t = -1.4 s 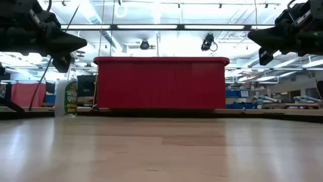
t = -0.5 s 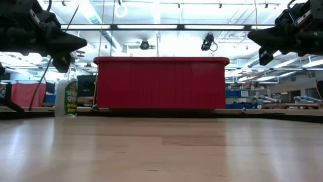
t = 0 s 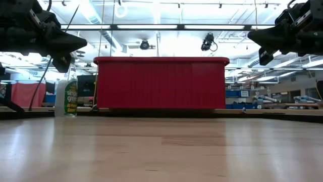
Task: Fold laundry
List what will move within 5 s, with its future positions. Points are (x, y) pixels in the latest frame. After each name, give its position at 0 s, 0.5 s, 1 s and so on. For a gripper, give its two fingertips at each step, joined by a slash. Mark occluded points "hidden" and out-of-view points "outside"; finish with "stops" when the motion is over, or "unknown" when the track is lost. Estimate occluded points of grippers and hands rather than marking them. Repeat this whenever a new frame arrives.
black garment: hidden hidden hidden hidden hidden hidden hidden hidden (164, 60) (167, 33) (179, 13)
robot's left gripper: (86, 44)/(86, 43) (86, 44)/(86, 43) (89, 44)/(88, 43) (85, 12)/(84, 10) (109, 23)/(109, 22) (147, 39)/(148, 37) (160, 64)/(165, 61) (165, 81)/(169, 81) (164, 52)/(165, 52) outside outside
robot's right gripper: (247, 36)/(246, 37) (247, 36)/(246, 37) (247, 36)/(246, 37) (247, 35)/(246, 36) (246, 21)/(246, 23) (238, 46)/(238, 49) (245, 49)/(246, 58) (243, 40)/(244, 51) (239, 45)/(240, 50) (236, 44)/(236, 45) outside

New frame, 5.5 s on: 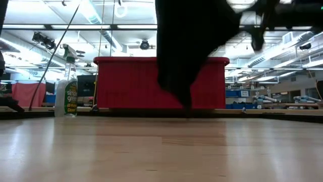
black garment: (188, 38) (145, 73) (134, 73) (167, 73) (166, 77) (145, 86) (166, 88) (186, 90) (202, 92) (204, 96) (207, 108)
robot's left gripper: outside (163, 11)/(164, 10) (170, 6)/(171, 4) outside outside (160, 32)/(161, 31) (164, 32)/(165, 31) (153, 29)/(162, 19) (167, 22)/(182, 3) (176, 6)/outside (187, 11)/outside
robot's right gripper: (230, 18)/(229, 30) (231, 24)/(231, 35) (236, 42)/(239, 56) (220, 29)/(221, 48) (201, 34)/(201, 47) (207, 43)/(206, 58) (181, 46)/(185, 73) (202, 52)/(202, 53) (217, 34)/(217, 35) (219, 40)/(220, 43) (225, 23)/(227, 30)

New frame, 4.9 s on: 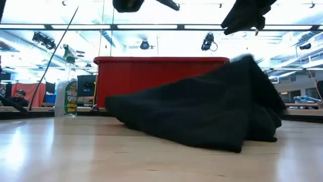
black garment: (207, 107) (207, 110) (207, 110) (204, 111) (193, 110) (180, 109) (173, 109) (173, 109) (173, 108) (173, 108) (179, 107)
robot's left gripper: (180, 10)/outside (202, 21)/outside (231, 68)/(257, 48) (222, 86)/(241, 77) (154, 51)/(163, 46) (211, 39)/(220, 32) (202, 60)/(212, 55) (197, 62)/(207, 56) (187, 35)/(195, 26) (197, 21)/(205, 11) (170, 35)/(178, 28)
robot's right gripper: (222, 27)/(225, 33) (272, 33)/(267, 45) (286, 89)/(286, 97) (225, 71)/(227, 79) (183, 59)/(186, 65) (187, 45)/(190, 55) (220, 90)/(225, 95) (205, 108)/(208, 110) (215, 33)/(215, 33) (234, 70)/(235, 75) (226, 118)/(227, 119)

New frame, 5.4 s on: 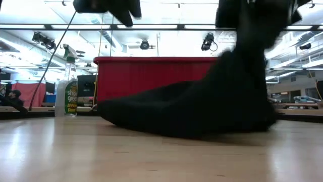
black garment: (204, 100) (187, 91) (170, 83) (155, 75) (147, 73) (140, 71) (136, 69) (136, 68) (136, 67) (117, 63) (130, 59)
robot's left gripper: (130, 25)/(138, 16) outside outside outside outside outside outside outside outside outside outside
robot's right gripper: (238, 37)/(238, 38) outside outside outside outside outside outside outside outside outside outside/(225, 0)

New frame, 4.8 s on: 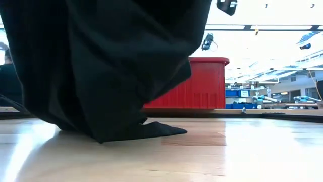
black garment: (101, 58) (175, 61) (191, 64) (181, 68) (175, 67) (179, 70) (190, 79) (202, 88) (207, 86) (208, 86) (232, 96)

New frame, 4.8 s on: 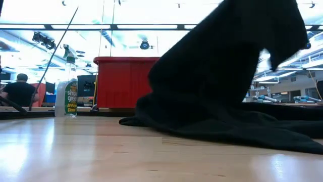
black garment: (226, 88) (240, 106) (236, 114) (235, 115) (235, 99) (224, 98) (216, 107) (216, 109) (217, 110) (217, 109) (221, 83)
robot's left gripper: outside (207, 23)/(223, 6) (199, 75)/(210, 72) (199, 88)/(204, 85) (180, 62)/(180, 62) (155, 33)/(155, 33) (123, 65)/(123, 65) (127, 77)/(127, 77) (132, 77)/(132, 77) (131, 77)/(131, 77) (120, 32)/(120, 32)
robot's right gripper: outside outside outside outside outside outside outside (275, 71)/(269, 74) (272, 103)/(265, 104) (287, 116)/(283, 116) (294, 52)/(294, 52)

